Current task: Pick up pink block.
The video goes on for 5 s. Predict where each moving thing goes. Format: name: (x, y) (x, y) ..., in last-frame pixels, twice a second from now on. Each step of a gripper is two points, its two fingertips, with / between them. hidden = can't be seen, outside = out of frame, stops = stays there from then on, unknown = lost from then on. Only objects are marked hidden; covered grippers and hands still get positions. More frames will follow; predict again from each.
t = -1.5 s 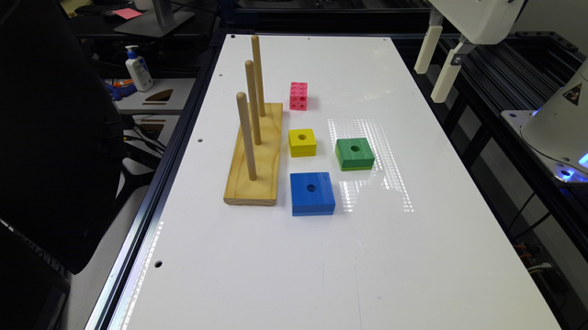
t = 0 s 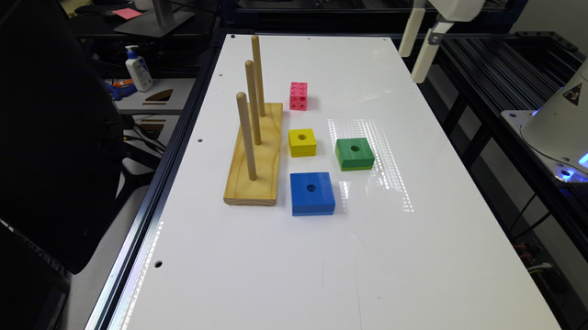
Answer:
white robot gripper: (417, 81)/(403, 55) (389, 75)/(379, 50) (366, 70)/(359, 46) (349, 65)/(344, 42) (326, 63)/(323, 41) (313, 62)/(311, 40) (311, 56)/(310, 35) (311, 58)/(311, 38) (306, 76)/(306, 53) (302, 85)/(302, 61) (301, 95)/(301, 71)

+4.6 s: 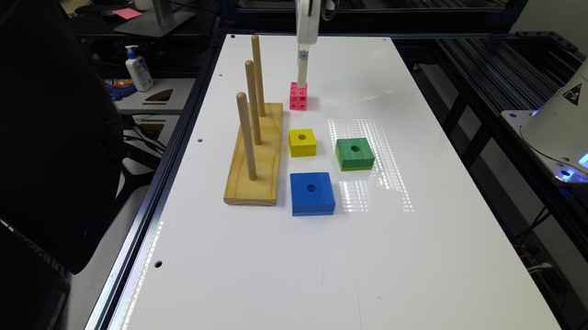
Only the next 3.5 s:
pink block: (299, 96) (299, 96) (299, 96) (299, 98) (299, 101) (299, 101) (299, 88) (301, 60)
white robot gripper: (301, 86)/(301, 62) (301, 98)/(301, 73) (301, 109)/(301, 84) (298, 114)/(298, 92) (296, 116)/(297, 99) (296, 116)/(297, 99) (295, 104)/(297, 86) (298, 76)/(300, 60)

